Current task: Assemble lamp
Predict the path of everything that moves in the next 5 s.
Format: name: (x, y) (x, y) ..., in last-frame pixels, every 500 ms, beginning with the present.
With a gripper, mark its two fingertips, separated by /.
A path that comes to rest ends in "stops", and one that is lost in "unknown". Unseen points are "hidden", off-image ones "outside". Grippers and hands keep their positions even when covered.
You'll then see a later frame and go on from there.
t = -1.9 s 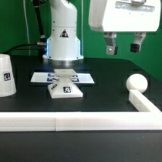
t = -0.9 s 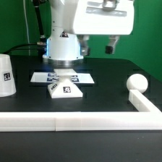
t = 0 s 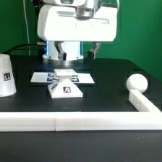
white lamp base: (65, 85) (65, 85) (65, 85) (65, 85) (65, 85) (68, 85) (71, 85) (91, 93) (111, 101) (125, 106) (127, 107)
gripper: (65, 60)/(89, 59) (55, 66)/(79, 64) (50, 68)/(76, 66) (53, 72)/(78, 69) (55, 77)/(79, 74) (58, 77)/(77, 75) (59, 77)/(78, 75) (80, 83)/(100, 82) (100, 92)/(123, 91) (114, 97)/(138, 96) (118, 97)/(141, 96)

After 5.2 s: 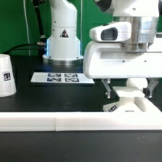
gripper: (115, 97)/(144, 96) (113, 77)/(142, 78) (108, 74)/(135, 75) (112, 73)/(139, 75) (128, 73)/(153, 76) (129, 73)/(155, 75) (121, 72)/(147, 73) (117, 73)/(143, 75) (119, 74)/(144, 77) (125, 76)/(151, 79) (129, 79)/(154, 82)

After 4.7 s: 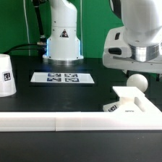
white lamp bulb: (137, 84) (137, 84) (137, 84) (137, 84) (132, 80) (128, 77) (124, 73) (130, 71) (136, 66) (138, 59) (132, 56)
gripper: (130, 77)/(156, 79) (128, 79)/(154, 82) (125, 83)/(150, 86) (124, 84)/(148, 87) (126, 85)/(146, 87) (121, 82)/(141, 84) (114, 73)/(136, 75) (115, 70)/(138, 71) (123, 63)/(148, 62) (131, 57)/(155, 53) (121, 53)/(145, 50)

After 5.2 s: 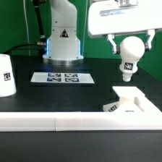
white lamp base: (127, 107) (127, 107) (127, 107) (127, 107) (127, 107) (127, 107) (127, 106) (125, 105) (122, 104) stops
white lamp bulb: (131, 56) (126, 52) (125, 53) (128, 55) (134, 56) (133, 58) (136, 62) (134, 64) (129, 66) (129, 67) (127, 67)
gripper: (121, 53)/(145, 50) (116, 47)/(140, 45) (115, 47)/(140, 47) (119, 47)/(144, 47) (123, 49)/(149, 48) (122, 50)/(149, 50) (125, 53)/(150, 53) (124, 55)/(149, 55) (119, 58)/(143, 58) (117, 60)/(145, 60) (116, 60)/(146, 60)

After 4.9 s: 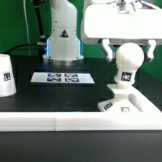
white lamp base: (122, 104) (122, 104) (122, 104) (122, 104) (121, 104) (121, 105) (121, 105) (123, 105) (126, 105) (126, 105) (127, 107)
white lamp bulb: (128, 67) (126, 68) (123, 68) (122, 68) (121, 68) (121, 68) (121, 68) (122, 68) (123, 68) (124, 67) (126, 68)
gripper: (116, 60)/(146, 60) (113, 58)/(143, 58) (112, 51)/(142, 52) (102, 54)/(133, 55) (105, 57)/(136, 54) (105, 61)/(135, 58) (105, 63)/(135, 61) (107, 63)/(133, 61) (109, 62)/(136, 61) (112, 62)/(137, 62) (119, 62)/(139, 63)

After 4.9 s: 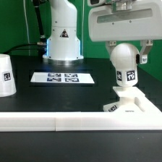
white lamp bulb: (126, 68) (128, 68) (130, 68) stops
gripper: (118, 62)/(139, 63) (124, 62)/(140, 63) (132, 62)/(142, 64) (127, 62)/(146, 64) (121, 64)/(149, 64) (118, 62)/(151, 61) (118, 62)/(148, 61) (122, 62)/(141, 61) (127, 62)/(135, 60) (131, 63)/(135, 61) (129, 63)/(136, 61)

